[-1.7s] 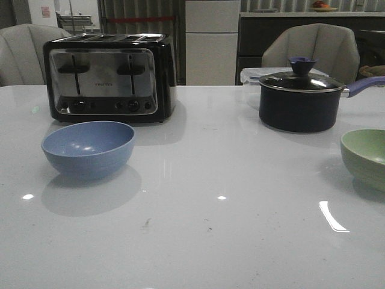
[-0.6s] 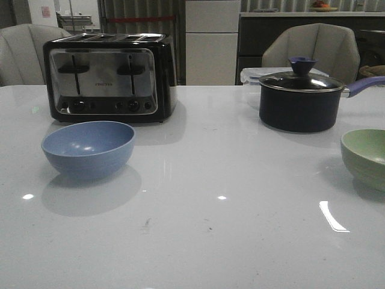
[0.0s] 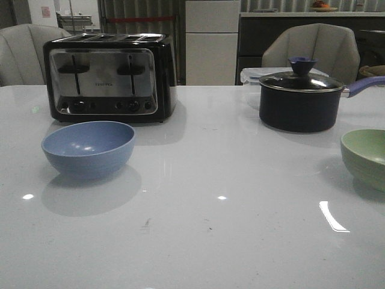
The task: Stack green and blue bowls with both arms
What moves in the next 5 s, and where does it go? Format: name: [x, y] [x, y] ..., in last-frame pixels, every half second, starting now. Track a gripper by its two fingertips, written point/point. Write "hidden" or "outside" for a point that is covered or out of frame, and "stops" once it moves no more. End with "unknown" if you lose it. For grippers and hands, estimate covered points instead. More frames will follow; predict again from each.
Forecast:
green bowl: [372, 160] [372, 160] [372, 160] [372, 160] [372, 160] [372, 160] [319, 154] [257, 148] [236, 170] [224, 188] [224, 188]
robot's right gripper: outside outside outside outside outside outside outside [289, 143]/[301, 143] [255, 182]/[268, 182] [248, 140]/[277, 138] [325, 36]/[360, 35]

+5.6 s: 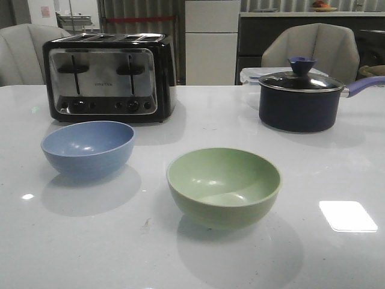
blue bowl: [88, 149] [88, 149] [88, 149] [88, 149] [87, 149] [94, 139] [122, 97] [192, 116] [223, 153] [224, 170] [224, 172]
robot's left gripper: outside outside outside outside/[16, 102] [29, 141]/[65, 143] [48, 151]/[58, 151] [69, 102]/[76, 102] [167, 103]/[175, 104] [186, 153]/[194, 154] [185, 158]/[199, 161] [167, 71]/[190, 73]

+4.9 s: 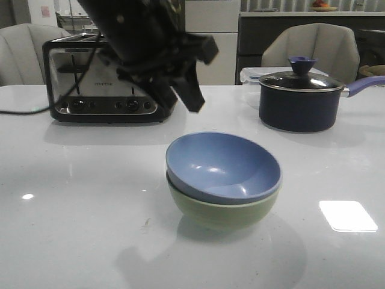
robot's left gripper: [179, 113]/[201, 117] [75, 10]/[99, 12] outside outside outside outside outside outside stops

